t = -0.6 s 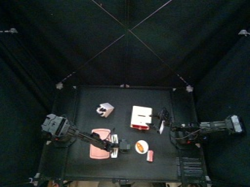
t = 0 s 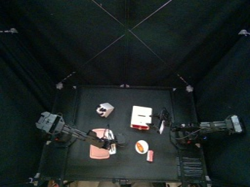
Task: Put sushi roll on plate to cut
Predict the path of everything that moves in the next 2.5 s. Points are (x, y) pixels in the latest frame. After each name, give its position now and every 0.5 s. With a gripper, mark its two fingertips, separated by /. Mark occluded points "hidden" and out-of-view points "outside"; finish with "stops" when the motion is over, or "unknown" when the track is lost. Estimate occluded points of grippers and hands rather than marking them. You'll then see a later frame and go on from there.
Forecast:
left gripper: (114, 151)/(112, 146) (109, 150)/(107, 147) (105, 149)/(101, 148) (103, 149)/(98, 149) stops

